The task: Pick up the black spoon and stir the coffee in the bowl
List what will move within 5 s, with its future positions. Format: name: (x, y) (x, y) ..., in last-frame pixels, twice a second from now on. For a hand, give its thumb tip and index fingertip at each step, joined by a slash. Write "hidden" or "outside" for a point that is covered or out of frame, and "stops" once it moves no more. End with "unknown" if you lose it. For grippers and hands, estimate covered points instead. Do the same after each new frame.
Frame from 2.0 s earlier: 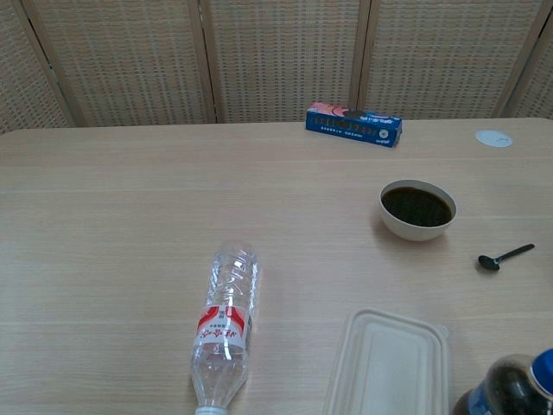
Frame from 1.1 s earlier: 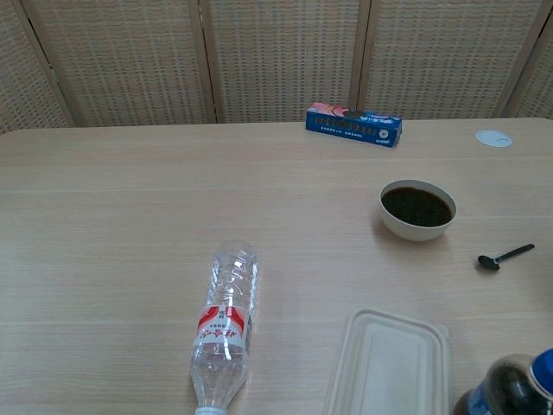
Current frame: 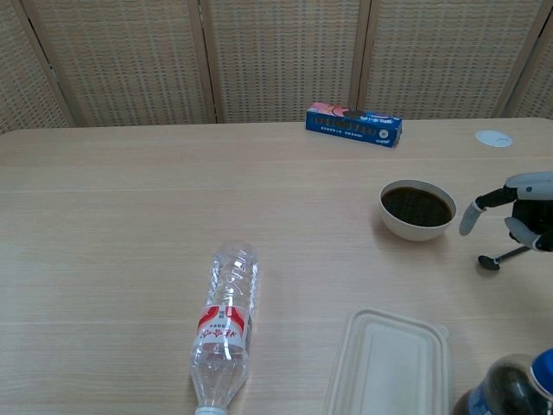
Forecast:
black spoon: (502, 258) (502, 258) (502, 258) (496, 242) (487, 253) (491, 257) (491, 257) (505, 259) (522, 261) (531, 261) (531, 261)
right robot hand: (506, 220)/(463, 233) (513, 239)/(474, 253) (513, 245)/(478, 260) (521, 254)/(486, 267) (551, 251)/(520, 263) (544, 241)/(507, 255) (541, 248)/(505, 261) (549, 249)/(532, 262) (551, 245)/(548, 256) (551, 232)/(538, 236) (551, 236)/(531, 220)

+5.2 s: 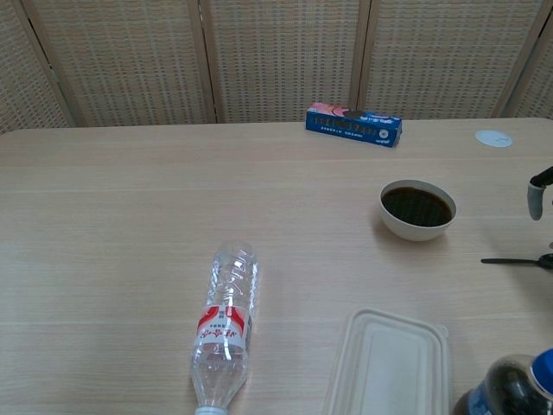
right robot hand: (550, 246)/(536, 219) (520, 249)/(512, 235) (506, 249)/(500, 243) (505, 257)/(500, 252) (511, 264)/(504, 252) (511, 266)/(504, 257) (518, 274)/(509, 263) (521, 271)/(512, 258) (509, 271)/(501, 259) (507, 274)/(503, 266) (507, 276)/(504, 270)

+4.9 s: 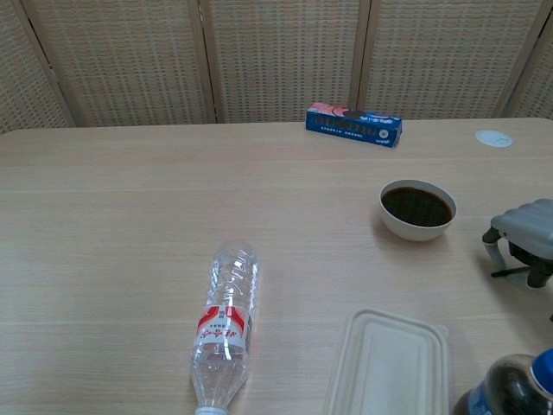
black spoon: (533, 267) (529, 265) (527, 264) (533, 262) (522, 239) (484, 195) (430, 173) (410, 183) (420, 193) (411, 195) (405, 195)
right robot hand: (507, 277)/(504, 270) (506, 275)/(504, 270) (508, 273)/(505, 271) (510, 267)/(509, 266) (500, 239)/(497, 239) (464, 183)/(459, 185) (413, 155)/(408, 158) (393, 168)/(389, 170) (402, 179)/(399, 181) (393, 182)/(391, 183) (388, 182)/(385, 184)

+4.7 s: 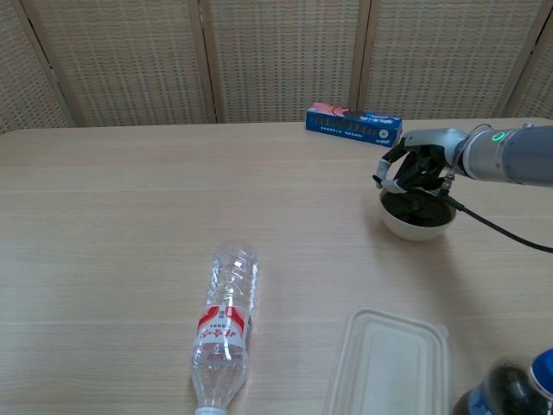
black spoon: (400, 196) (409, 195) (408, 196) (414, 198) (411, 192) (393, 198) (409, 199) (410, 200) (404, 208) (408, 208) (410, 207)
right robot hand: (383, 183)/(380, 185) (391, 181)/(388, 183) (391, 184)/(387, 185) (397, 188)/(394, 190) (393, 179)/(390, 182) (376, 188)/(373, 190) (392, 189)/(388, 191) (393, 188)/(389, 190) (391, 198)/(387, 181) (420, 176)/(414, 151) (504, 158)/(499, 129)

